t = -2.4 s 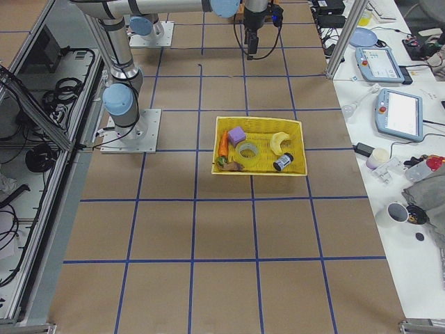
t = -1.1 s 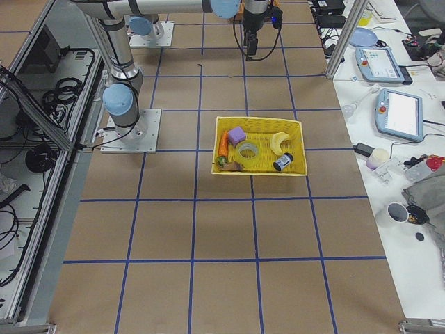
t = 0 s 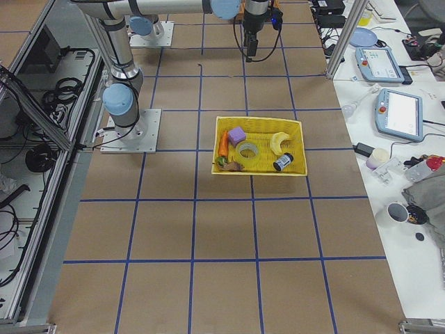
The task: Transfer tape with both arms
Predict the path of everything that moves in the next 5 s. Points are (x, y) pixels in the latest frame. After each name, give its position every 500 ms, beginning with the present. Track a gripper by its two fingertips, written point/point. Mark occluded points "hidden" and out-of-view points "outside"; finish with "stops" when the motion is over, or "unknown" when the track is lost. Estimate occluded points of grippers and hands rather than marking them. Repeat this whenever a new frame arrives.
yellow tape roll: (247, 152) (247, 152) (247, 152) (247, 152) (247, 152) (249, 149) (251, 146) (258, 137) (264, 115) (256, 86) (252, 65)
left gripper: (249, 62)/(252, 57) (253, 83)/(258, 79) (256, 106)/(262, 102) (255, 133)/(263, 130) (254, 159)/(264, 157) (257, 158)/(264, 156) (259, 157)/(264, 155) (266, 147)/(270, 145) (273, 123)/(276, 121) (263, 93)/(266, 91) (256, 72)/(259, 70)

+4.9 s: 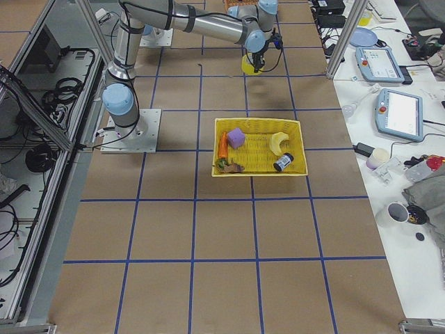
yellow tape roll: (251, 65) (256, 66) (260, 67) (264, 72) (267, 76) stops
left gripper: (255, 72)/(258, 70) (260, 72)/(262, 70) (264, 73)/(267, 71) (269, 77)/(271, 75) (273, 81)/(276, 78) (261, 74)/(263, 70) (249, 67)/(251, 62) (243, 62)/(243, 57) stops

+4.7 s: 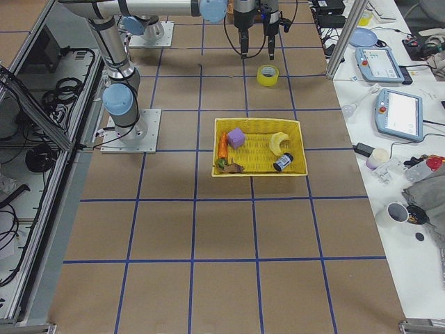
yellow tape roll: (268, 75) (268, 75) (268, 68) (269, 56) (269, 47) hidden hidden hidden hidden hidden hidden
right gripper: (272, 60)/(271, 54) (268, 70)/(268, 64) (267, 67)/(267, 62) (268, 54)/(268, 50) (268, 45)/(268, 42) outside outside outside outside outside outside

